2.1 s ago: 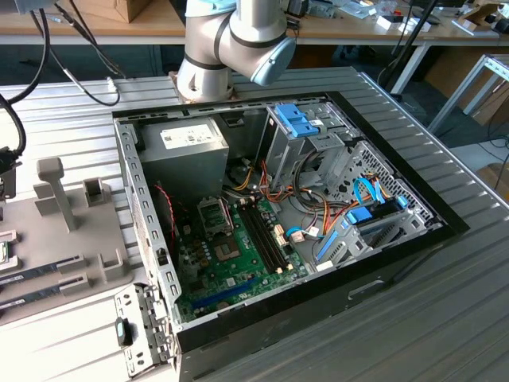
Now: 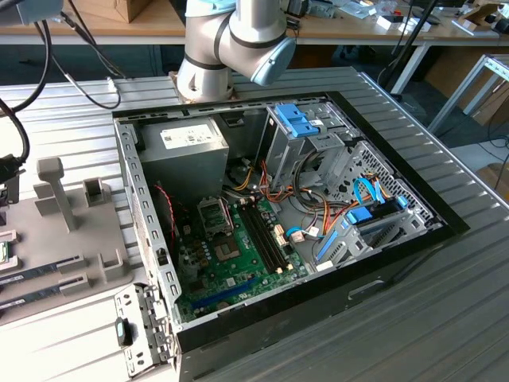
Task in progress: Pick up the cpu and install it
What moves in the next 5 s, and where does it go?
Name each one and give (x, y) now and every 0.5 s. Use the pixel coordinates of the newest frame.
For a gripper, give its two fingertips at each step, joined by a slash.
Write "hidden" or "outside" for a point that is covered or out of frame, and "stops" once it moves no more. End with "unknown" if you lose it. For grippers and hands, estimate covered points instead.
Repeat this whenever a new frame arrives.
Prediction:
gripper: (1, 220)/outside (2, 221)/outside (3, 222)/outside (3, 223)/outside (4, 224)/outside (5, 224)/outside (5, 226)/outside stops

